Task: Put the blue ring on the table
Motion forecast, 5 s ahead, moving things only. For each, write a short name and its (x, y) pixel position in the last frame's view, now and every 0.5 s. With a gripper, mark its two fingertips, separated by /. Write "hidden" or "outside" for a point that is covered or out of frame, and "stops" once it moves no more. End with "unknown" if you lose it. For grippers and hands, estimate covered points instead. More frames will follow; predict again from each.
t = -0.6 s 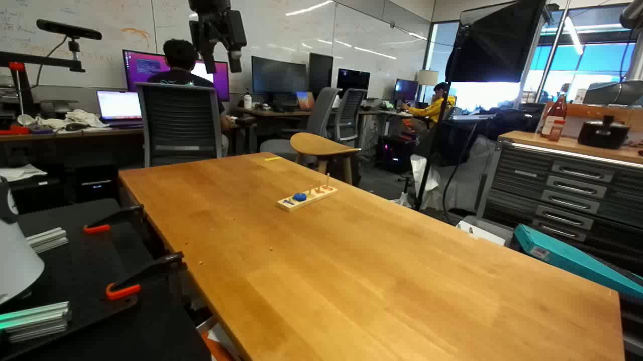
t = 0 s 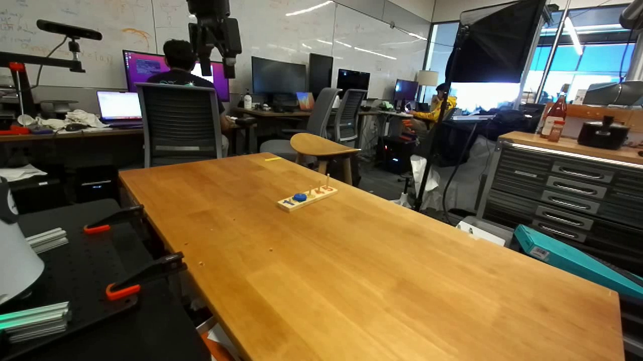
blue ring: (299, 197) (299, 197) (299, 197) (299, 197) (299, 197) (299, 197) (300, 197) (309, 190) (324, 178) (339, 165) (339, 182)
gripper: (231, 78)/(209, 77) (253, 97)/(237, 87) (293, 142)/(279, 131) (300, 171)/(286, 161) (303, 185)/(288, 174) (309, 192)/(293, 182) (310, 200)/(296, 192) (308, 201)/(300, 196) (318, 176)/(311, 171) (345, 167)/(338, 162) (351, 199)/(343, 194)

